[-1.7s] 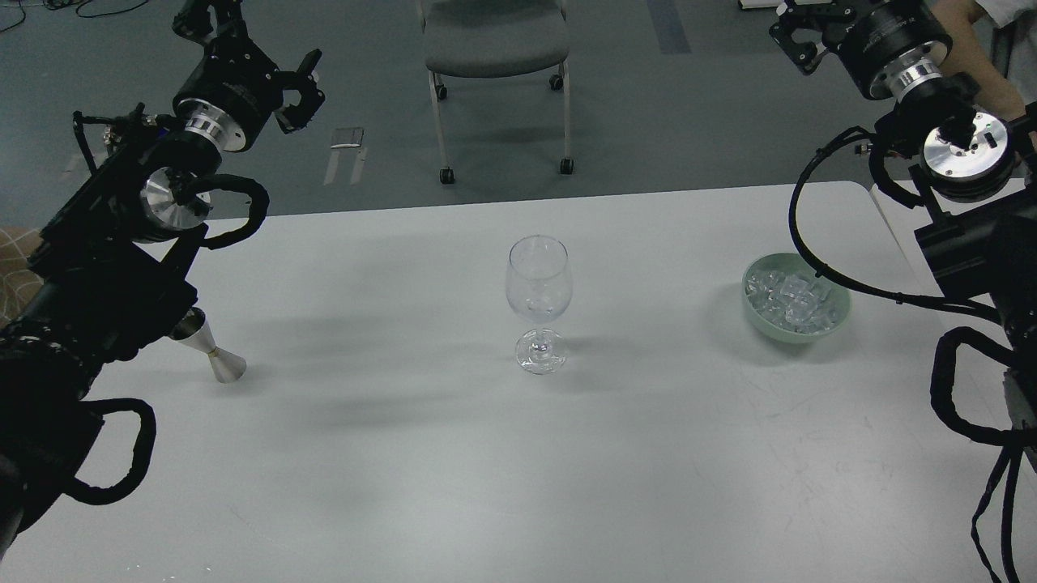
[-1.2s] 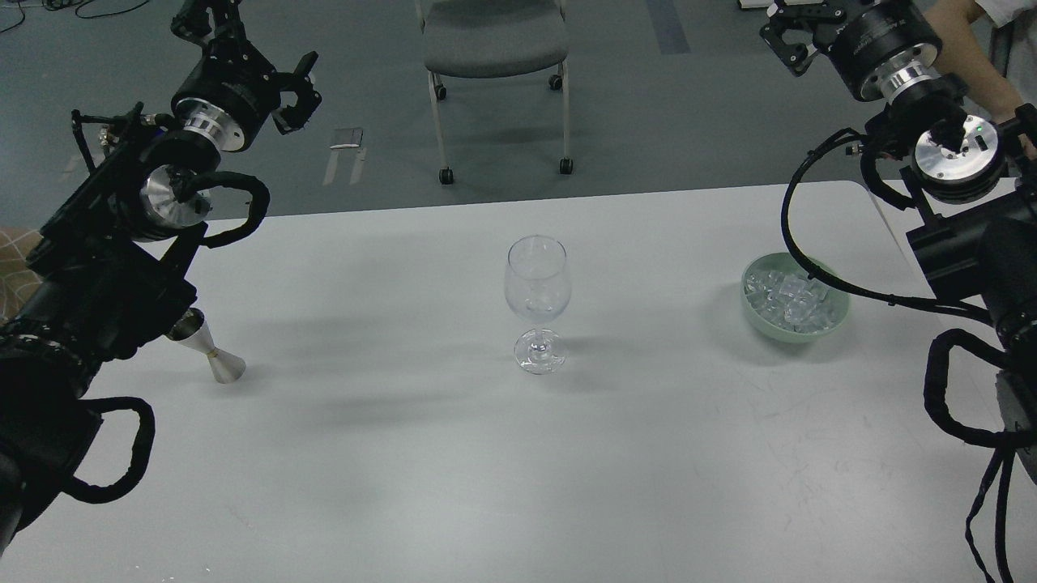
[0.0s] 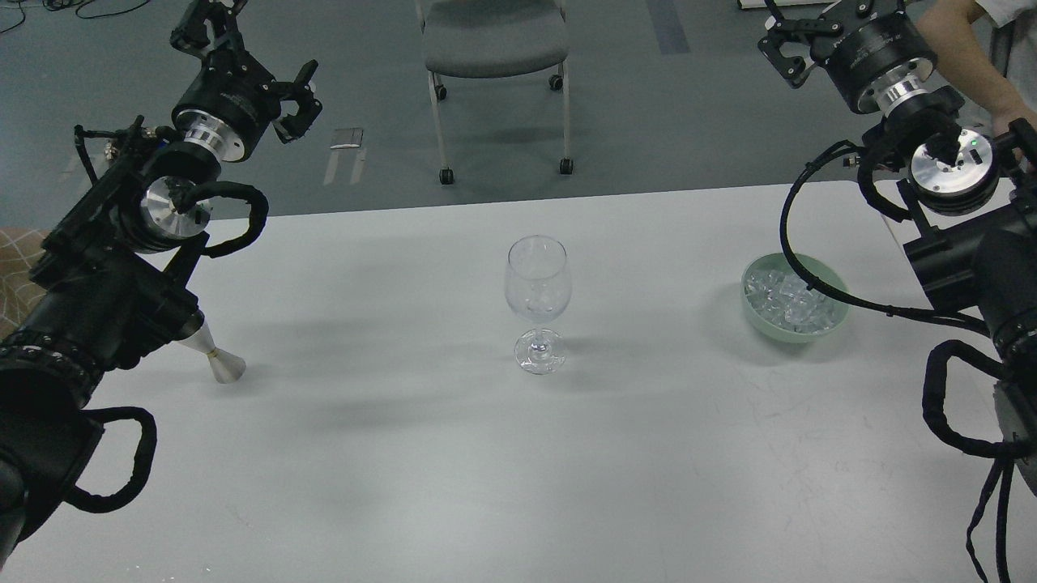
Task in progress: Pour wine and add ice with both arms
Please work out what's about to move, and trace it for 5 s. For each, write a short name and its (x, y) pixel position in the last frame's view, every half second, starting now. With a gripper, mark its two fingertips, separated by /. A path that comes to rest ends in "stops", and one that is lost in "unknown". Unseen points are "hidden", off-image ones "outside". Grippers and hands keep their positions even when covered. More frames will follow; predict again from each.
robot's left gripper: outside/(308, 60) outside/(324, 41) outside/(257, 5) outside/(214, 42) (13, 91)/(126, 143) (67, 236)/(165, 264) (93, 308)/(185, 328) (131, 342)/(218, 361) (138, 360)/(221, 372) (150, 342)/(221, 349) (165, 342)/(233, 348)
robot's right gripper: outside outside/(771, 1) outside/(793, 9) outside/(804, 18) outside/(808, 23) outside/(805, 35) outside/(818, 40) outside/(817, 55) (898, 2)/(819, 60) outside/(819, 57) outside/(832, 58)

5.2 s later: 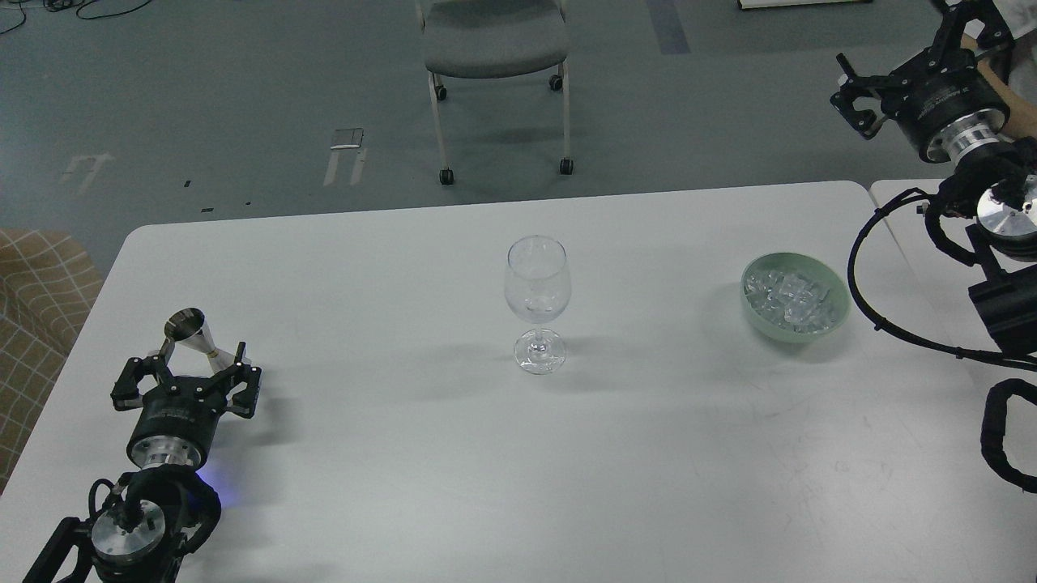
steel jigger: (206, 345) (206, 345) (206, 345) (206, 345) (207, 342) (209, 338) (207, 318) (197, 299) (164, 286) (178, 252) (248, 210)
robot's left gripper: (171, 339)/(237, 345) (181, 338)/(231, 341) (181, 330)/(231, 332) (184, 331)/(224, 332) (198, 324)/(223, 325) (201, 321)/(222, 321) (205, 310)/(224, 311) (189, 288)/(206, 288) (161, 274)/(167, 273) (179, 230)/(179, 230) (252, 201)/(252, 201)

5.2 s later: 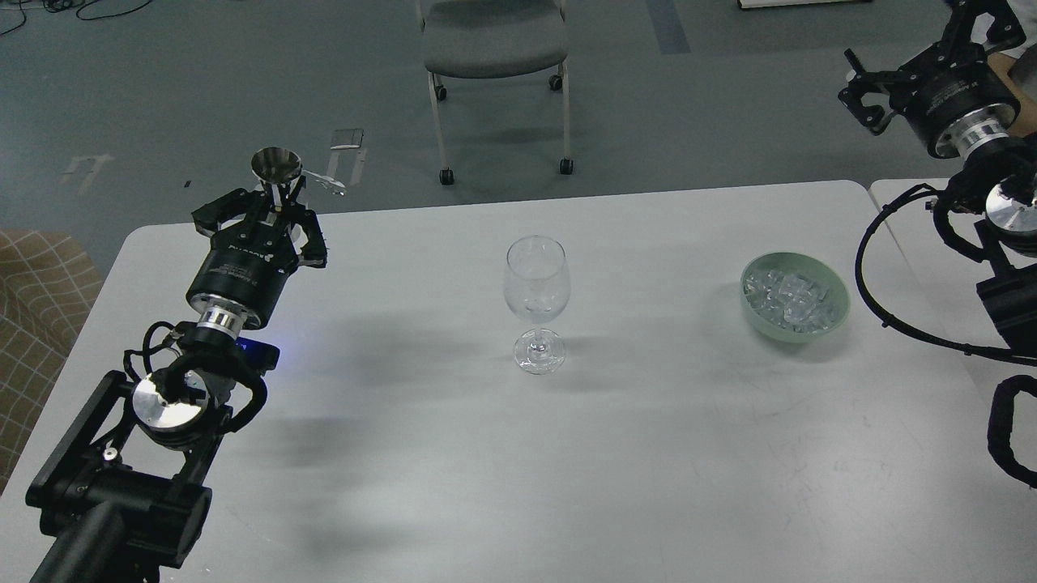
steel jigger: (282, 194) (357, 167) (394, 173) (438, 190) (464, 201) (471, 203) (484, 205) (492, 204) (491, 205) (492, 197) (489, 193)
robot's left gripper: (293, 173)/(293, 173) (375, 157)/(375, 157) (411, 152)/(411, 152) (460, 170)/(460, 170) (488, 188)/(488, 188) (491, 192)/(491, 192) (504, 192)/(504, 192) (509, 187)/(509, 187) (507, 190)/(507, 190) (508, 180)/(508, 180) (504, 175)/(504, 175)
robot's right gripper: outside/(851, 53) outside/(853, 56) outside/(856, 56) outside/(875, 52) outside/(877, 46) outside/(877, 45) outside/(890, 42) outside/(901, 37) stops

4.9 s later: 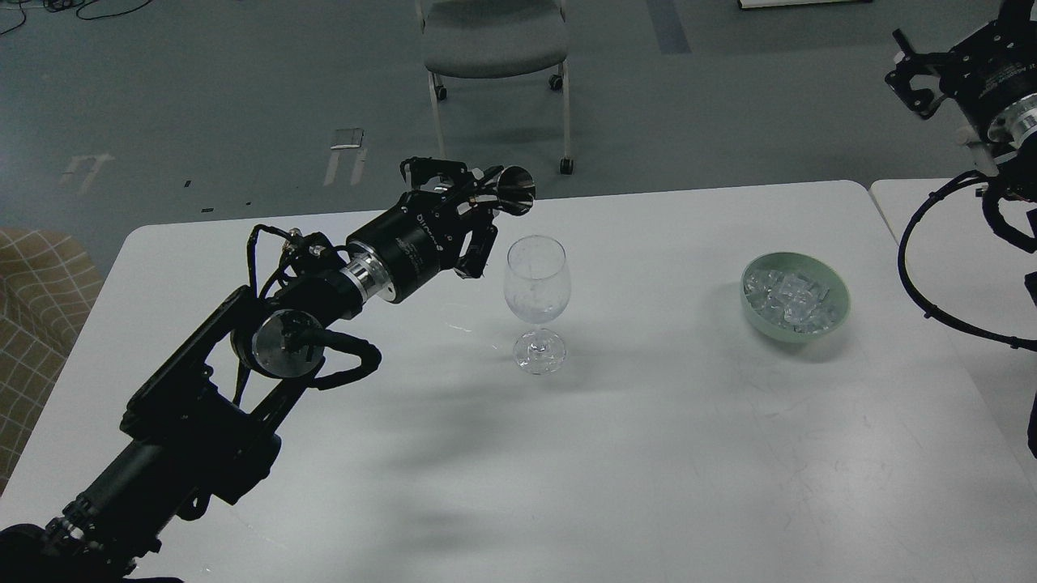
steel jigger: (488, 194) (493, 188) (497, 180) (497, 154) (494, 139) (507, 123) (488, 139) (446, 122) (313, 171) (183, 251) (180, 311)
robot's left gripper: (503, 176)/(503, 176) (504, 169)/(504, 169) (511, 154)/(511, 154) (501, 134)/(501, 134) (502, 111)/(502, 111) (518, 84)/(518, 84) (498, 105)/(498, 105) (458, 96)/(458, 96) (310, 133)/(310, 133) (189, 229)/(189, 229) (190, 303)/(190, 303)
robot's right gripper: outside/(902, 32) outside/(901, 31) outside/(901, 31) outside/(903, 29) outside/(904, 28) outside/(906, 29) outside/(907, 27) outside/(908, 21) outside/(912, 26) outside/(907, 47) outside/(925, 65)

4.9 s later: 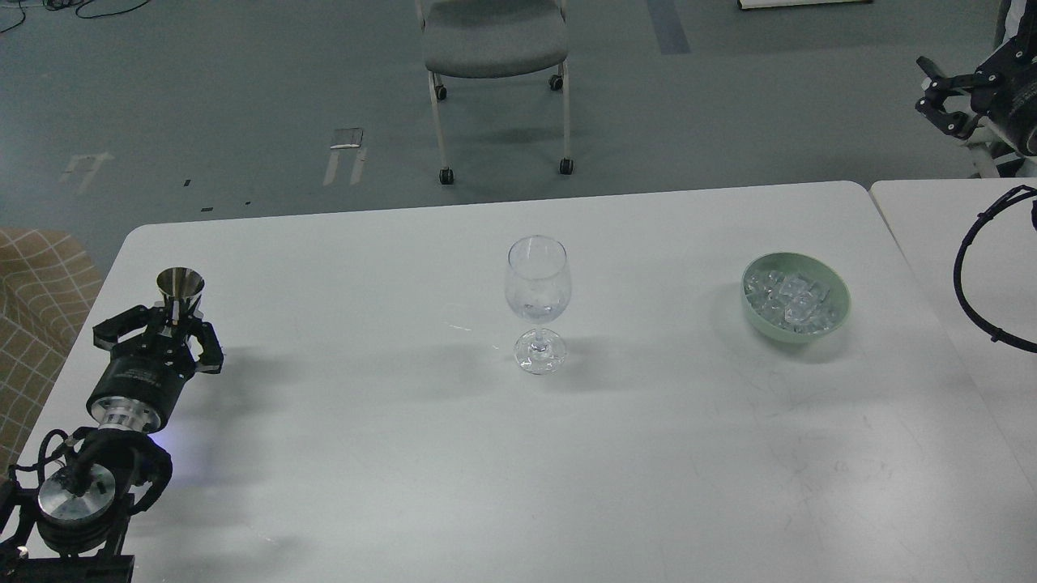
robot's left gripper: (187, 297)/(187, 297) (181, 308)/(181, 308) (198, 304)/(198, 304) (193, 296)/(193, 296) (185, 282)/(185, 282) (184, 307)/(190, 307) (176, 306)/(198, 306) (181, 302)/(204, 302) (164, 306)/(216, 305) (148, 289)/(211, 289) (114, 246)/(187, 248)
robot's right gripper: outside/(925, 62) outside/(921, 66) outside/(920, 67) outside/(921, 66) outside/(907, 63) outside/(898, 67) stops

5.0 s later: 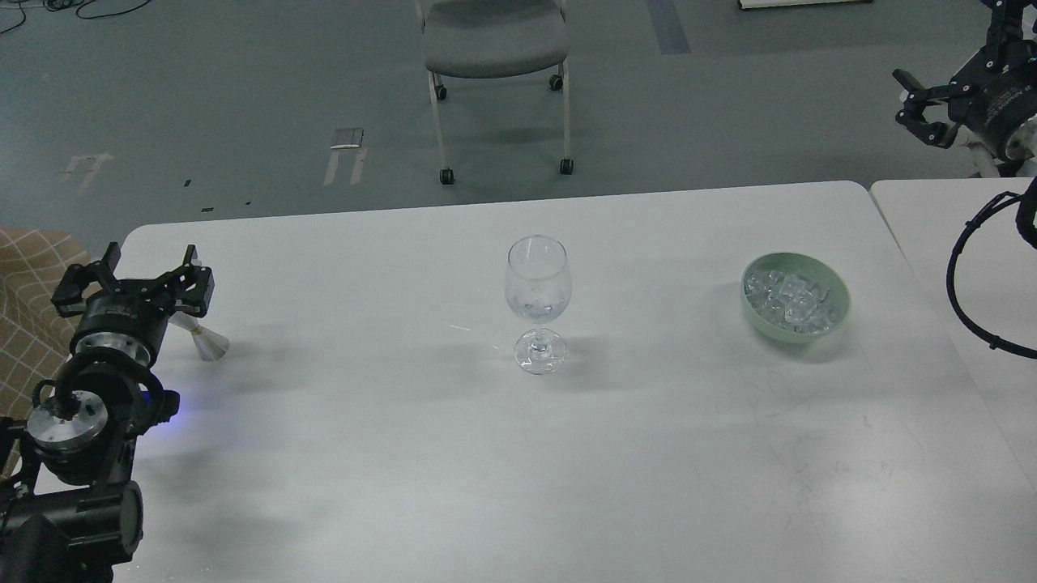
robot's left gripper: (112, 245)/(185, 247) (89, 143)/(178, 165) (96, 61)/(188, 104) (89, 14)/(187, 74) (117, 23)/(212, 86) (96, 27)/(193, 87) (72, 11)/(178, 71) (74, 36)/(178, 91) stops
robot's right gripper: outside/(902, 72) outside/(907, 38) outside/(927, 17) outside/(962, 10) outside/(946, 27) (822, 61)/(883, 70) (799, 235)/(855, 223) (784, 278)/(832, 262) (771, 303)/(815, 282) (765, 294)/(799, 279) (765, 300)/(797, 285)

